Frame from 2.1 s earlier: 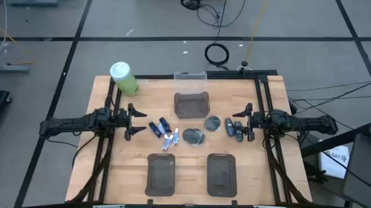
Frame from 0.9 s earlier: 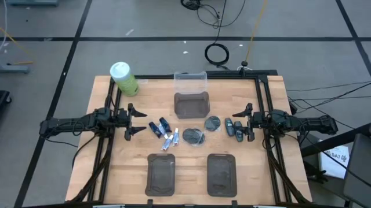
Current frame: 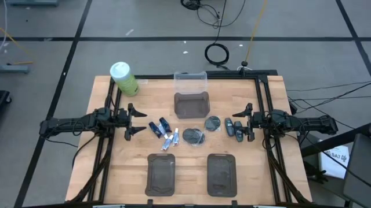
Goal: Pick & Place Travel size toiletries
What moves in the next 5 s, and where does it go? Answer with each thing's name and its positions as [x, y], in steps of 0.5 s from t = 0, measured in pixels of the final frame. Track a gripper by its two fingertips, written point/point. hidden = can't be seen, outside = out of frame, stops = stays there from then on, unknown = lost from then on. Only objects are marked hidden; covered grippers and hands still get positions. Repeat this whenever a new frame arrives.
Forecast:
robot's right gripper: [231, 127]/[231, 117] [231, 127]/[231, 117] [231, 127]/[231, 117] [231, 127]/[231, 117] [231, 127]/[231, 117] [238, 123]/[235, 115] [239, 124]/[235, 115] [236, 114]/[236, 105] [240, 126]/[246, 120] [236, 133]/[243, 129] [238, 133]/[244, 129]

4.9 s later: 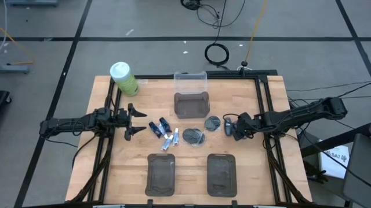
dark gray toiletry bottle: [238, 131] [236, 129] [234, 127] [229, 122] [224, 116] [215, 105] [199, 85] [192, 77] [192, 78] [192, 78] [192, 86]
robot's right gripper: [238, 133]/[244, 129] [236, 133]/[241, 130] [231, 131]/[234, 128] [228, 129]/[230, 126] [221, 123]/[222, 118] [214, 108]/[216, 102] [199, 88]/[201, 83] [189, 83]/[192, 79] [192, 83]/[195, 79] stops

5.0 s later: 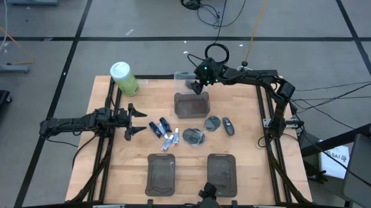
robot's right gripper: [191, 85]/[195, 79] [194, 84]/[199, 77] [219, 98]/[224, 90] [232, 113]/[239, 106] [232, 127]/[238, 121] [228, 131]/[234, 125] [225, 131]/[230, 125] [225, 127]/[230, 120] [223, 127]/[228, 120] [234, 130]/[240, 123] [227, 127]/[232, 121]

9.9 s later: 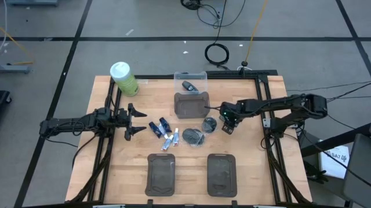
dark gray toiletry bottle: [227, 121] [228, 116] [228, 107] [226, 104] [224, 100] [218, 94] [211, 88] [206, 84] [200, 81] [195, 77] [195, 84]
robot's right gripper: [226, 125]/[230, 119] [228, 120]/[231, 114] [227, 111]/[231, 106] [222, 108]/[226, 103] [220, 104]/[224, 97] [218, 99]/[221, 93] [208, 92]/[211, 86] [195, 82]/[198, 76] [191, 81]/[195, 77] stops

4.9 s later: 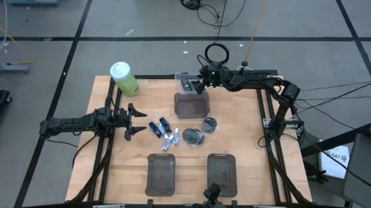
robot's right gripper: [192, 82]/[196, 77] [194, 81]/[199, 75] [202, 87]/[207, 81] [210, 102]/[212, 95] [213, 124]/[213, 116] [215, 130]/[216, 122] [212, 132]/[213, 123] [212, 132]/[213, 125] [213, 129]/[213, 129] stops

